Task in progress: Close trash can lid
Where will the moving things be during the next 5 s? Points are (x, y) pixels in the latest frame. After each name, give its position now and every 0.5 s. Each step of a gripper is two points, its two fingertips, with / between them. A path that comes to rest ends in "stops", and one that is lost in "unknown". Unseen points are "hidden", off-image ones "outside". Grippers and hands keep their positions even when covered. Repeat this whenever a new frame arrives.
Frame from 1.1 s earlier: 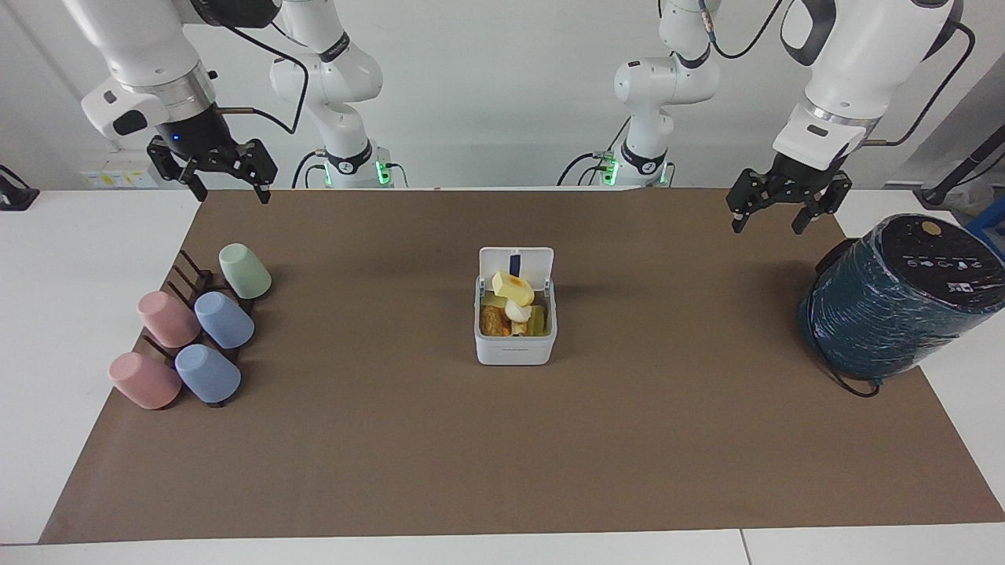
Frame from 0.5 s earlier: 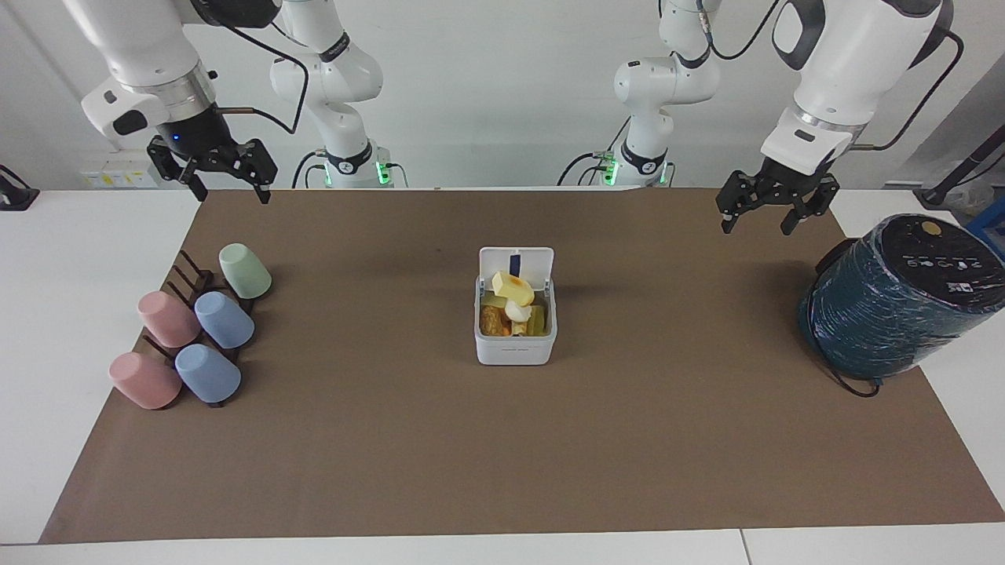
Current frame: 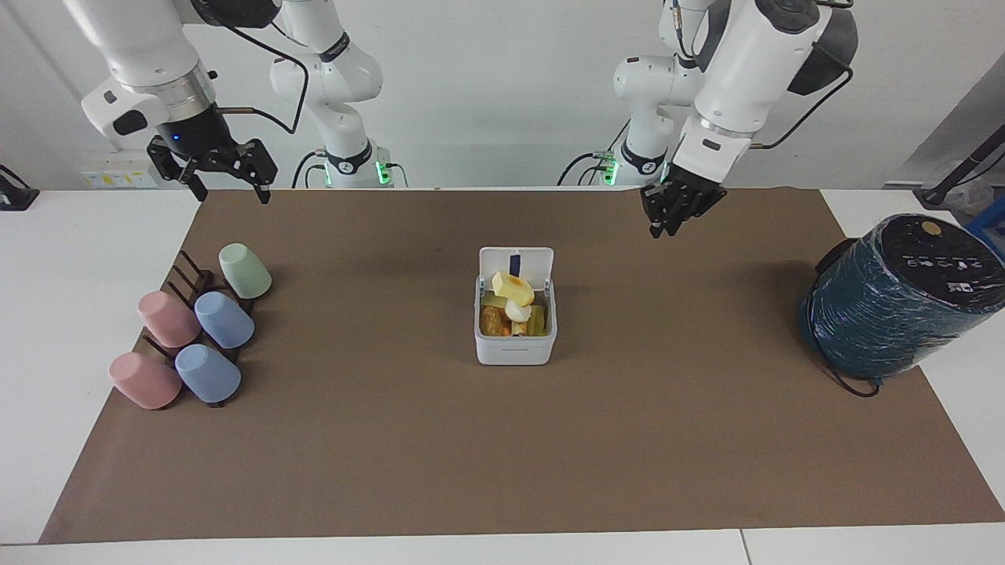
white trash can lid: (515, 265) (515, 265) (515, 265) (515, 268) (515, 277) (515, 289) (515, 299) stops
robot's left gripper: (654, 234)/(670, 232) (575, 229)/(576, 229) (533, 224)/(534, 224) (526, 244)/(527, 244) (522, 276)/(523, 276) (531, 296)/(532, 296) (524, 318)/(524, 317) (522, 324)/(522, 324) (518, 327)/(519, 327) (521, 318)/(522, 318) (594, 293)/(594, 292)

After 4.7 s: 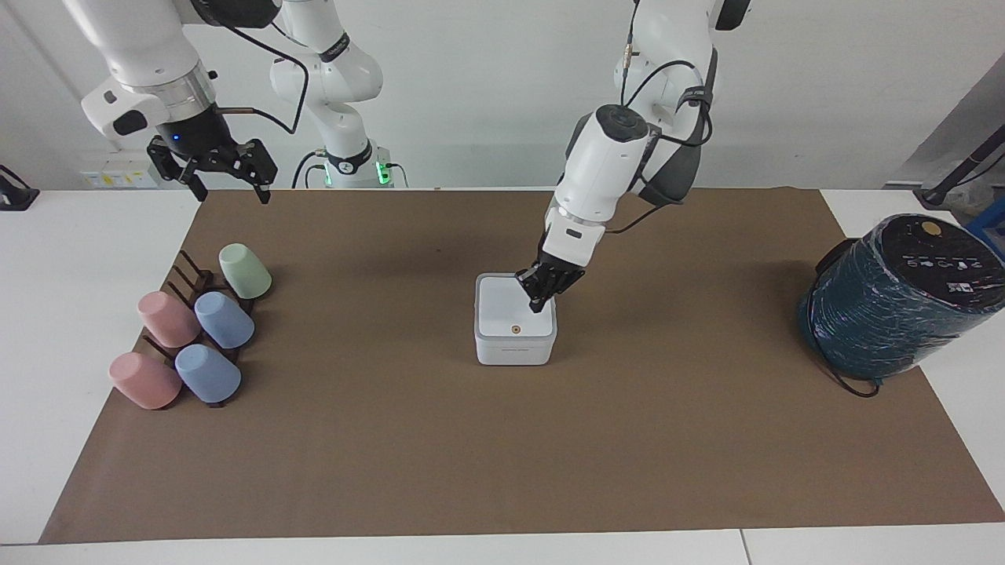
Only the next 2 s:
robot's left gripper: (539, 310)/(539, 310) (657, 277)/(658, 277) (741, 230)/(742, 230) (726, 229)/(754, 228) (721, 227)/(777, 226)

